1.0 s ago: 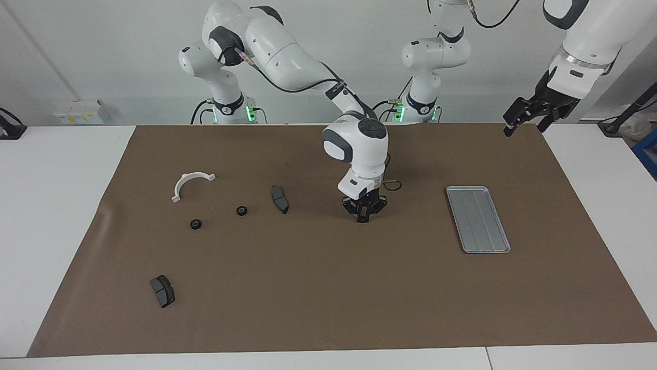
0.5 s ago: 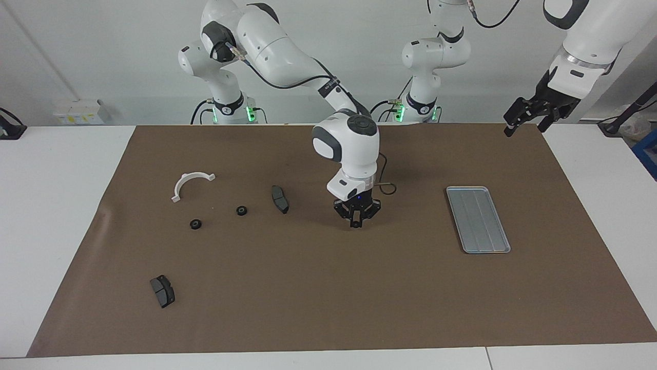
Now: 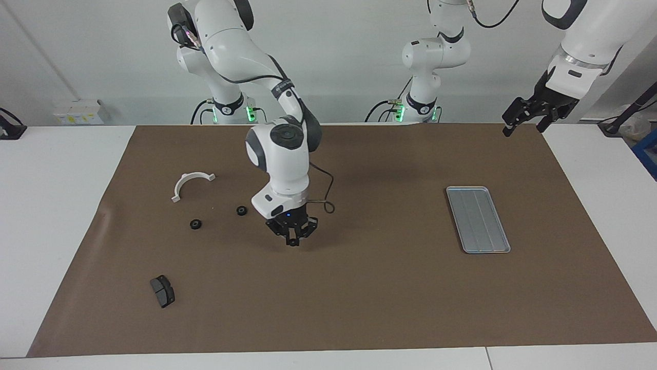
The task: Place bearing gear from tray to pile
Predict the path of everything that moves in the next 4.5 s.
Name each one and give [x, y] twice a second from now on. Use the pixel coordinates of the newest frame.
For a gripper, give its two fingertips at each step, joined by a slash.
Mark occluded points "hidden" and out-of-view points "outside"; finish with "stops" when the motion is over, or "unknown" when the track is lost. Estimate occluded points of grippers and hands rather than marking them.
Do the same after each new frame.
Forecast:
small black bearing gear: [293, 243] [249, 250] [238, 252] [226, 254] stops
robot's left gripper: [509, 133]/[540, 129] [504, 134]/[536, 130] [503, 134]/[535, 130] [506, 134]/[538, 130] [507, 135]/[540, 132] [512, 143]/[544, 140] [514, 148]/[547, 145] stops
robot's right gripper: [290, 243]/[298, 243] [242, 250]/[249, 250] [217, 255]/[225, 255] [207, 255]/[230, 254] [172, 223]/[207, 224] [162, 177]/[199, 180] [158, 157]/[196, 160] [159, 145]/[197, 148] stops

